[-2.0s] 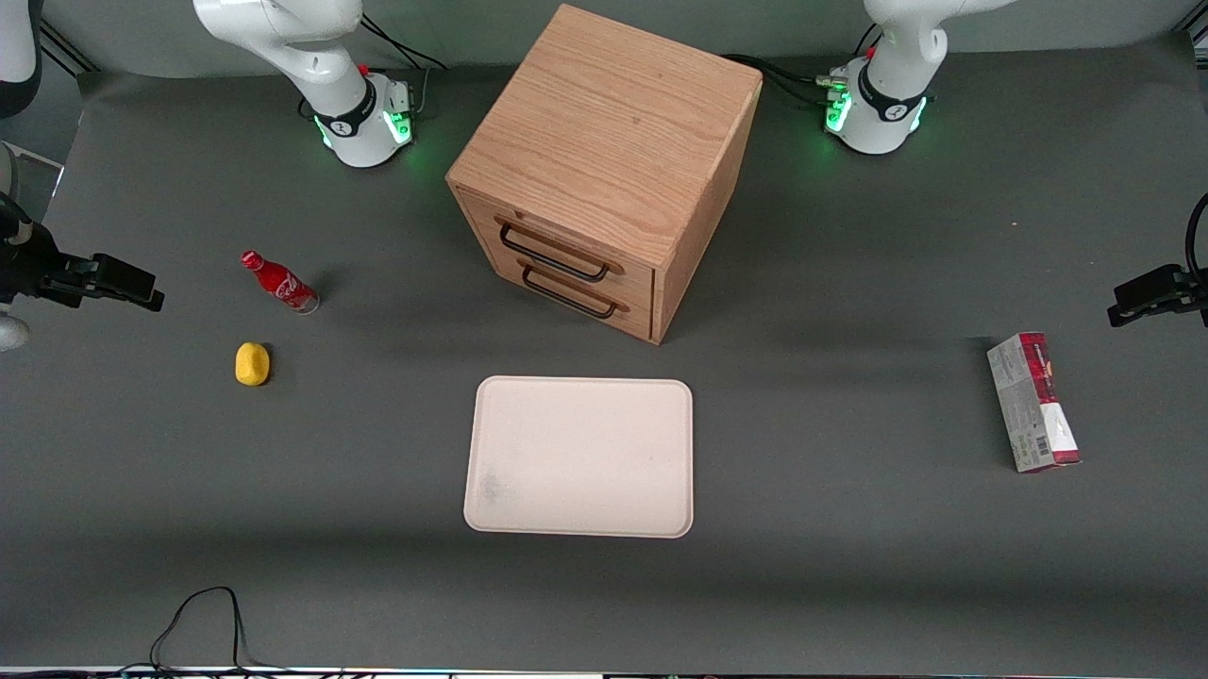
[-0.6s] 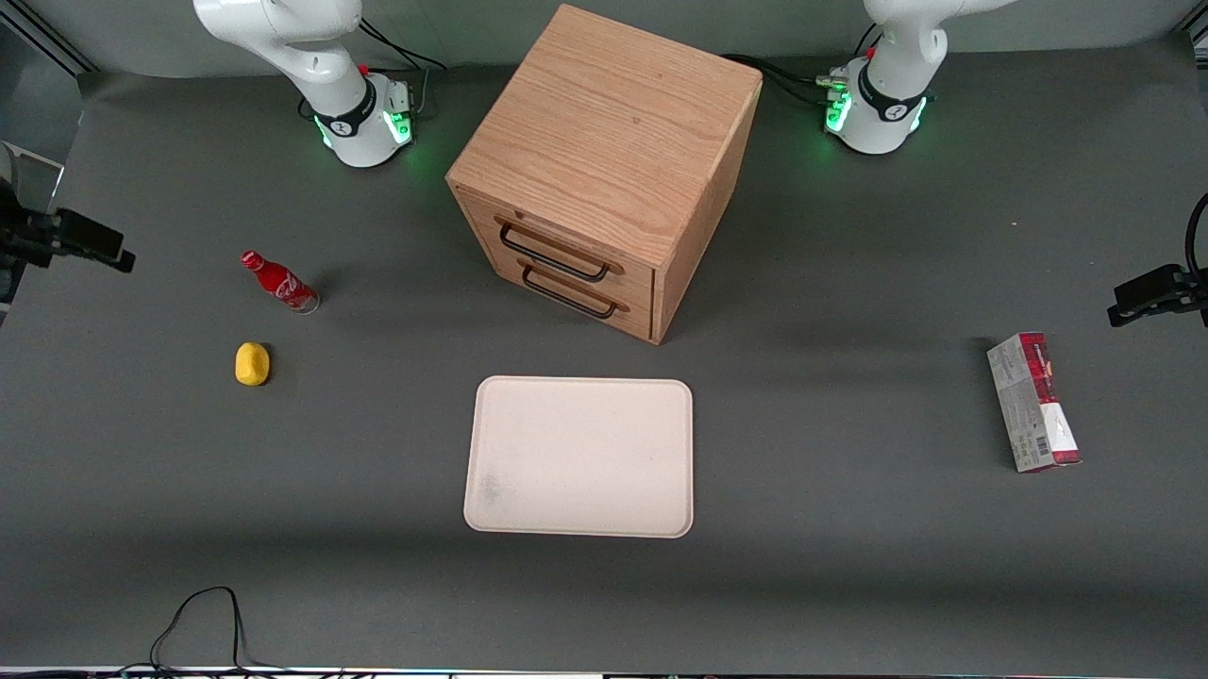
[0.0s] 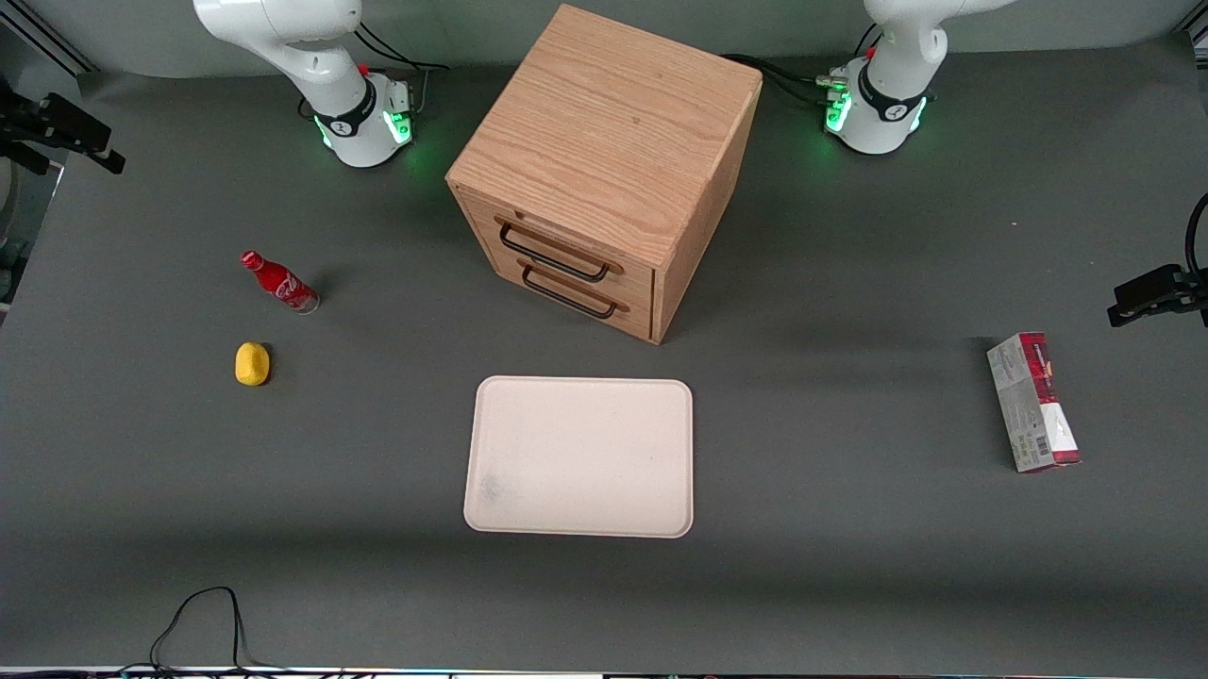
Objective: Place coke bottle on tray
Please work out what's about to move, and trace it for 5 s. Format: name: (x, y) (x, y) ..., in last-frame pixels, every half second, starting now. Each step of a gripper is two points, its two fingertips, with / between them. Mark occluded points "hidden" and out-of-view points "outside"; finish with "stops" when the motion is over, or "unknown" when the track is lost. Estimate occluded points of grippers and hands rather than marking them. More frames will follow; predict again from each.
red coke bottle: (281, 283) (281, 283) (281, 283) (281, 283) (281, 283) (281, 283) (281, 283) (258, 278) (218, 269) (167, 253) (142, 262)
left gripper: (119, 172)/(125, 160) (165, 193)/(170, 181) (212, 220)/(216, 209) (234, 237)/(239, 225) (257, 254)/(262, 241) (274, 268)/(280, 255) (267, 269)/(272, 259) (237, 264)/(241, 254) (188, 253)/(193, 244) (132, 233)/(137, 223) (104, 237)/(110, 226)

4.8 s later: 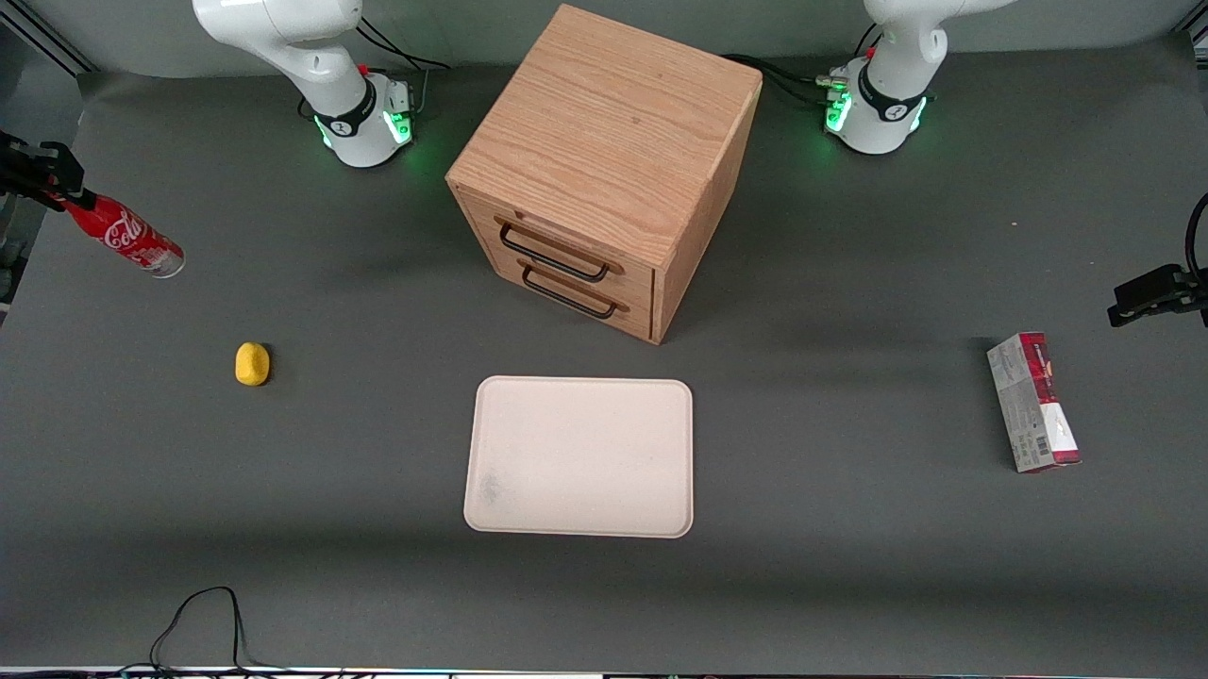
red coke bottle: (125, 234) (174, 313) (299, 381) (411, 399) (468, 427) (490, 455) (496, 468) stops
left gripper: (87, 209)/(93, 198) (135, 287)/(141, 276) (271, 364)/(276, 352) (395, 388)/(400, 374) (458, 423)/(462, 408) (483, 459)/(486, 443) (492, 472)/(496, 455) (493, 481)/(497, 456) (472, 437)/(480, 414) (394, 360)/(401, 345) (268, 306)/(273, 292)

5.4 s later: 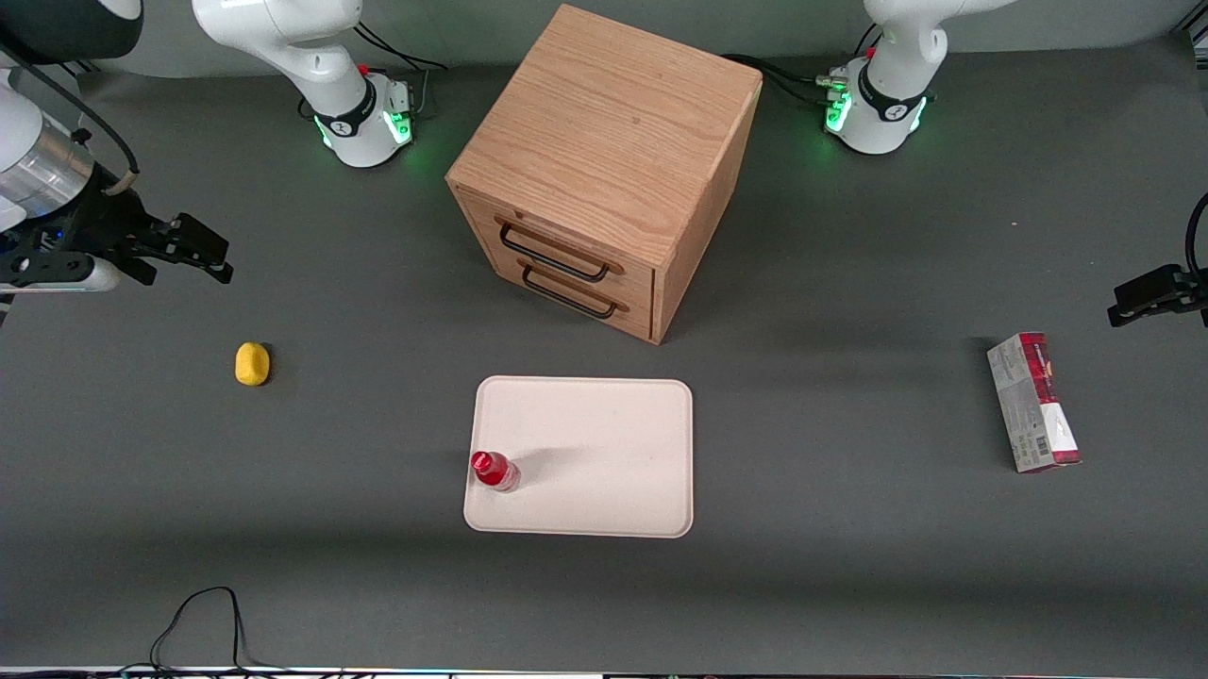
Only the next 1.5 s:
left gripper: (226, 281)/(232, 268) (205, 286)/(210, 273) (183, 291)/(187, 277) (166, 294)/(170, 281)

